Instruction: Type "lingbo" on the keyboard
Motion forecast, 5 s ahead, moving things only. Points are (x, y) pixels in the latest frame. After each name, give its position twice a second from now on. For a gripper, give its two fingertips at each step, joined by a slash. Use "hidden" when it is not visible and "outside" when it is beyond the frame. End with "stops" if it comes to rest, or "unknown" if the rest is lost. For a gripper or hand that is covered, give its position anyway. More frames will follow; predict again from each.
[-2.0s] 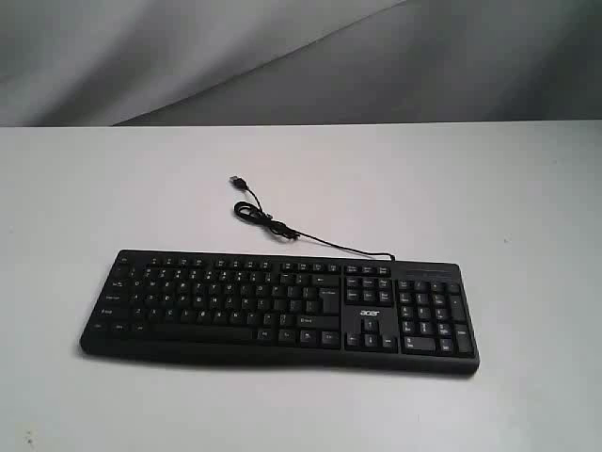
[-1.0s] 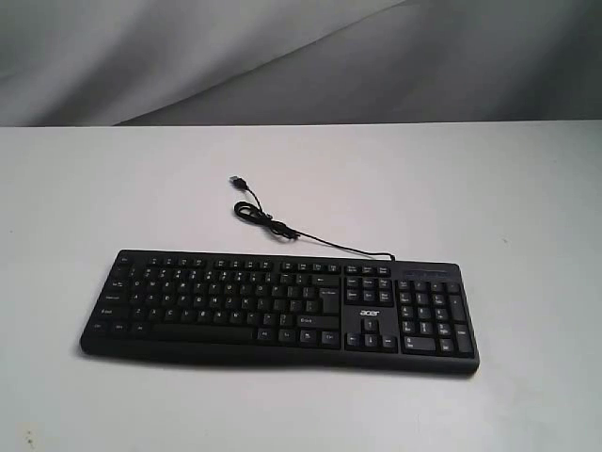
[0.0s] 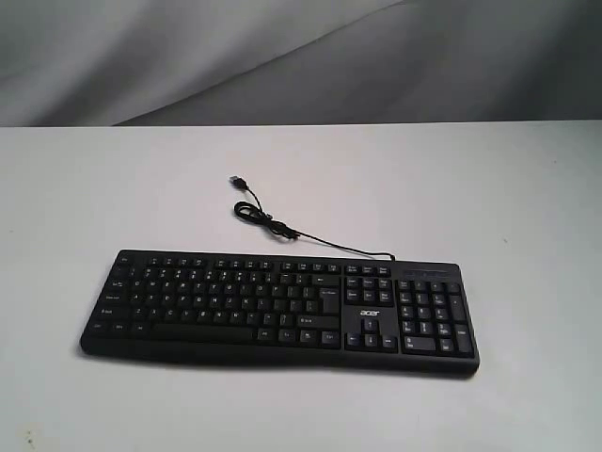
robot's right gripper: outside (348, 159)/(348, 159) (343, 14)/(343, 14) (315, 88)/(315, 88) (252, 261)/(252, 261) (241, 281)/(241, 281) (246, 294)/(246, 294) (250, 298)/(250, 298) (253, 301)/(253, 301) (255, 301)/(255, 301) (237, 277)/(237, 277)

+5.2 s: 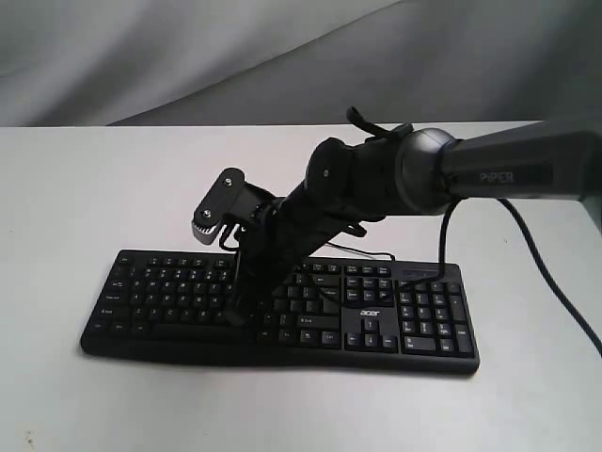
robot's right gripper: (236, 281)/(236, 281) (237, 285)/(237, 285) (227, 281)/(227, 281) (210, 303)/(210, 303) (211, 309)/(211, 309) (202, 296)/(202, 296) (187, 294)/(187, 294) (188, 297)/(188, 297) (192, 297)/(192, 297) (194, 309)/(194, 309) (191, 306)/(191, 306)

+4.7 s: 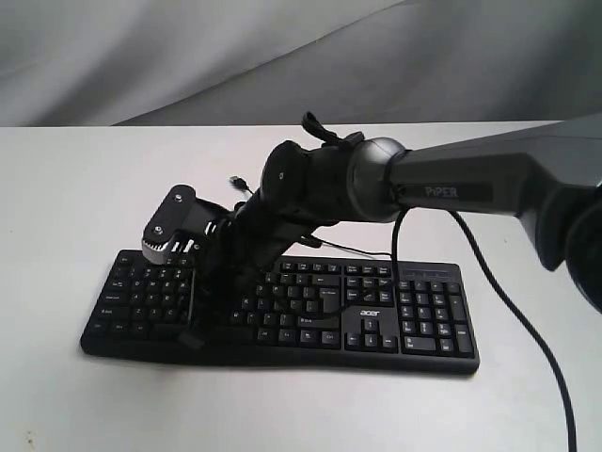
robot's right gripper: (187, 308)/(187, 308) (193, 308)/(193, 308) (197, 299)/(197, 299) (252, 269)/(252, 269) (255, 276)/(255, 276) (256, 284)/(256, 284) (256, 285)/(256, 285) (256, 284)/(256, 284) (234, 95)/(234, 95) outside outside

